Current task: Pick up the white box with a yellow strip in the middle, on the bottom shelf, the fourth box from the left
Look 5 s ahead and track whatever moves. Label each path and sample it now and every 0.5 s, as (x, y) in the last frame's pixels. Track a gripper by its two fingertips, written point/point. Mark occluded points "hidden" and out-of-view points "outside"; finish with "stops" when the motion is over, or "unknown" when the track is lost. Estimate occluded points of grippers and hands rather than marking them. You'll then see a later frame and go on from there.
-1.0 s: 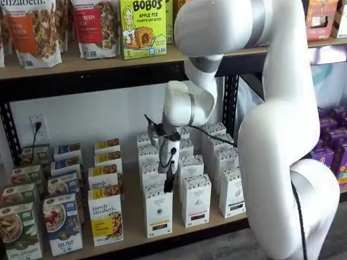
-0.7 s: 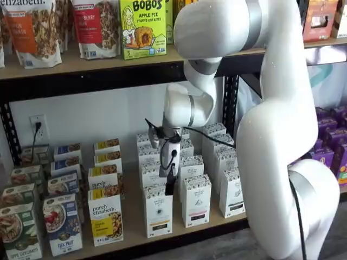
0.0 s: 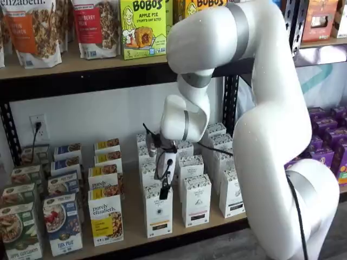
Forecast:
gripper: (163, 197)/(158, 179) (161, 196)/(157, 179) (162, 196)/(157, 179) (163, 196)/(159, 179) (164, 197)/(159, 182) (163, 200)/(158, 185) (162, 202)/(158, 186) (162, 203)/(158, 188) stops

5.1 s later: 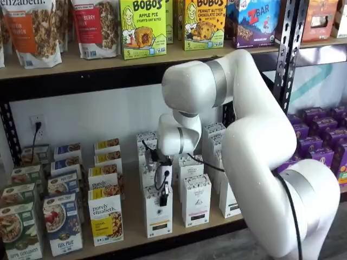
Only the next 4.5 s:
white box with yellow strip: (158, 210) (158, 211) (158, 211) (159, 214) (159, 217) (160, 222) (164, 222) (167, 222) (173, 222) (177, 221)
gripper: (163, 202)/(159, 189) (162, 203)/(159, 191) (162, 202)/(159, 192) (162, 203)/(159, 194) (162, 207)/(159, 197) (164, 212)/(160, 201) (167, 212)/(164, 201) (171, 212)/(167, 200) (177, 210)/(173, 198) (182, 209)/(177, 196)

